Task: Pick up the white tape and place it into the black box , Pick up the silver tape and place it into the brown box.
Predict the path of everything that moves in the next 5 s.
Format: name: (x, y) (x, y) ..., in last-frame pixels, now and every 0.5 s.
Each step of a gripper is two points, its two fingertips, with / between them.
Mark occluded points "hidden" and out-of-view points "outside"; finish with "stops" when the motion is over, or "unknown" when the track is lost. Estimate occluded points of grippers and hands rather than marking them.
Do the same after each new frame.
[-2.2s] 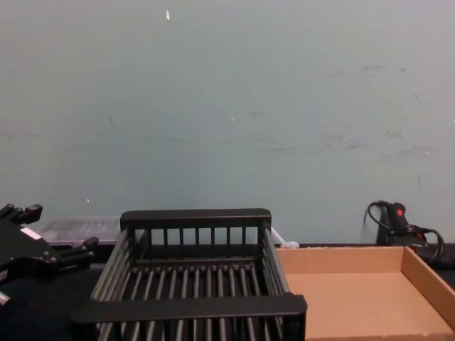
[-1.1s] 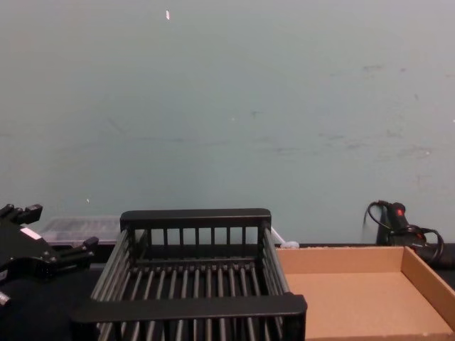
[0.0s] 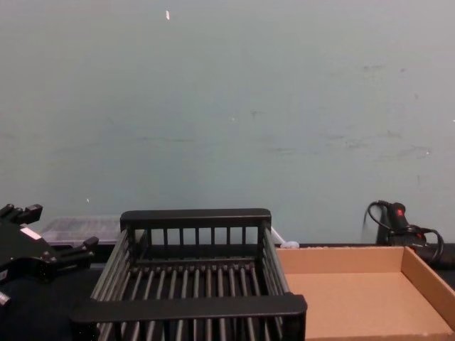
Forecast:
white tape roll: hidden hidden hidden hidden (377, 279) (334, 267) (280, 251) (235, 248) (228, 293) (229, 308) (232, 316)
right gripper: outside outside outside outside (389, 259)/(395, 252) (346, 248)/(352, 241) (293, 233)/(299, 227) (251, 222)/(257, 215) (250, 224)/(265, 212) (252, 225)/(276, 207) (253, 226)/(288, 202)

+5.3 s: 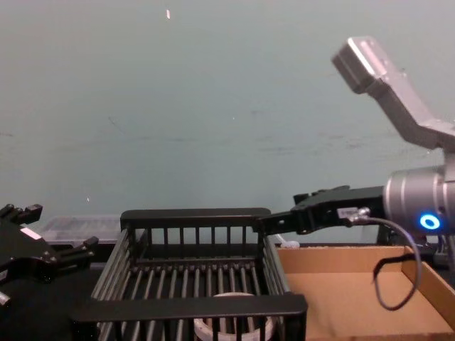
right gripper: (255, 226)/(295, 200) (299, 264)/(337, 242) (344, 302)/(379, 284) (374, 340)/(407, 326) outside outside outside outside outside outside outside

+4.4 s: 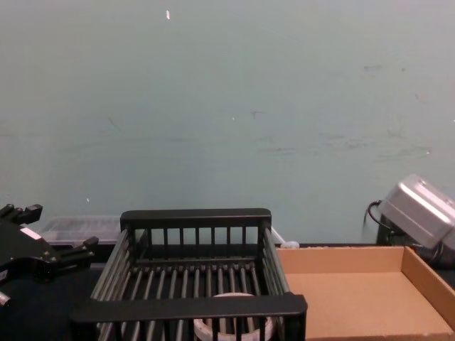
silver tape roll: hidden hidden hidden (368, 318) (385, 276) (386, 291) (386, 305) (387, 311) stops
right gripper: outside outside outside (372, 311)/(380, 302) (388, 259)/(394, 251) (385, 256)/(393, 247) (383, 253)/(393, 243) (376, 254)/(403, 238) (376, 249)/(422, 228) (391, 247)/(443, 217) (405, 264)/(424, 242)

